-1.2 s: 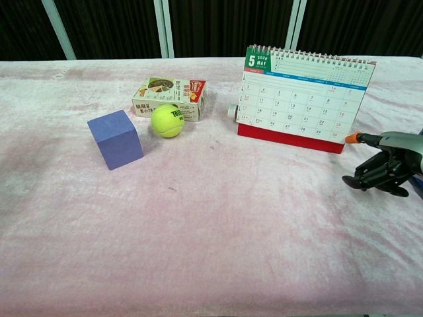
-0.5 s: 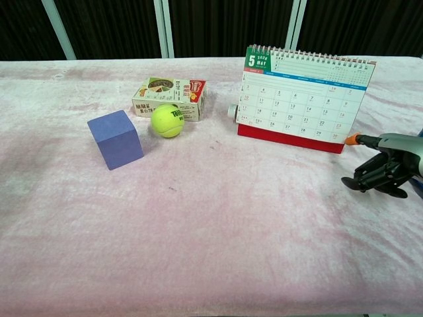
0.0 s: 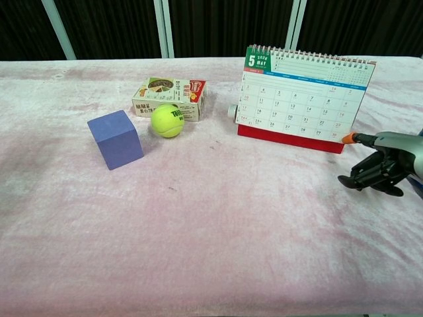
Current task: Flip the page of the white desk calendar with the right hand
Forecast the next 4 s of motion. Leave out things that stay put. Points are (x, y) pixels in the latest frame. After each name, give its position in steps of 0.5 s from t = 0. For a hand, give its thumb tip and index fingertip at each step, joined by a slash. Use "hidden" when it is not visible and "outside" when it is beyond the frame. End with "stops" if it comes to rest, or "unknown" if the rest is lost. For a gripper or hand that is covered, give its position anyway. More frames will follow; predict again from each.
white desk calendar: (303, 99) (303, 99) (300, 97) (299, 88) (304, 95) (304, 96) (304, 97) stops
right robot hand: (338, 178)/(343, 140) (330, 168)/(334, 134) (315, 155)/(317, 127) (304, 104)/(298, 90) (335, 27)/(333, 4) (353, 83)/(347, 23) (380, 74)/(374, 16) (407, 65)/(401, 9) (422, 59)/(417, 5)

